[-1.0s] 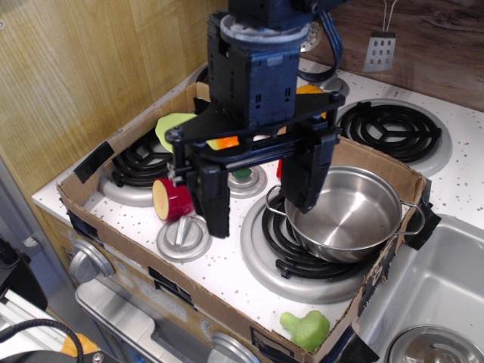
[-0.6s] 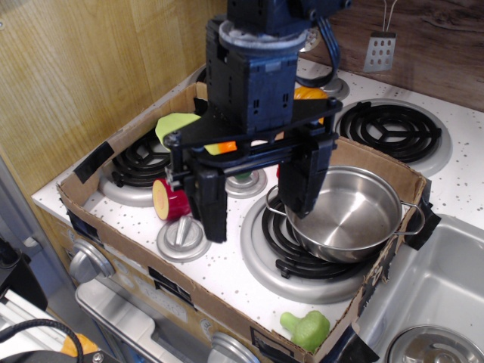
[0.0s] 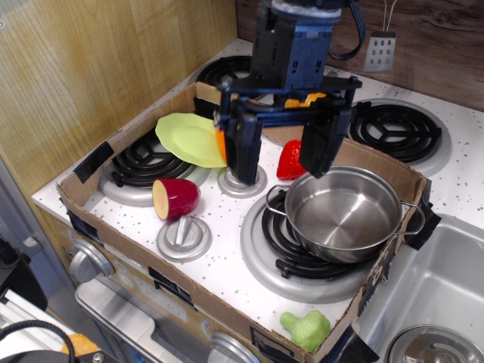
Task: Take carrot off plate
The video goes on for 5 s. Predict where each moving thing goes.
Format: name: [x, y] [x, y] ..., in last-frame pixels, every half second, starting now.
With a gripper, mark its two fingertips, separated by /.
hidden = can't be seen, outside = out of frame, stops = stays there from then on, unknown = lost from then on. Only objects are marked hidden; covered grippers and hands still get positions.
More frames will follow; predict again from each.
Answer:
orange toy carrot: [231, 144] [231, 144] [231, 144] [231, 144] [231, 144] [229, 146] [226, 149] [226, 147] [247, 132] [264, 155] [251, 180]
light green plate: [194, 140] [194, 140] [194, 140] [194, 140] [194, 140] [193, 140] [190, 141] [195, 140] [208, 138] stops
black robot gripper: [244, 182]/[317, 175] [251, 145]/[310, 146] [239, 130]/[295, 133] [222, 133]/[275, 136] [204, 135]/[256, 139] [201, 141]/[246, 145] [206, 149]/[243, 152] [207, 151]/[241, 153] [222, 136]/[261, 136] [236, 159]/[277, 153] [224, 188]/[263, 174]

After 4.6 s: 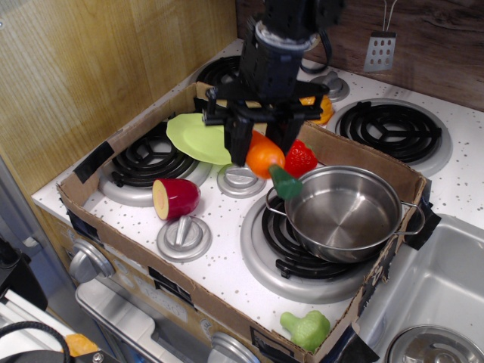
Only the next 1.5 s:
orange toy carrot: [267, 160] [247, 185] [228, 211] [208, 236]
black robot gripper: [238, 164]/[281, 156] [221, 194]/[258, 179] [204, 225]/[236, 202] [186, 255]/[214, 225]

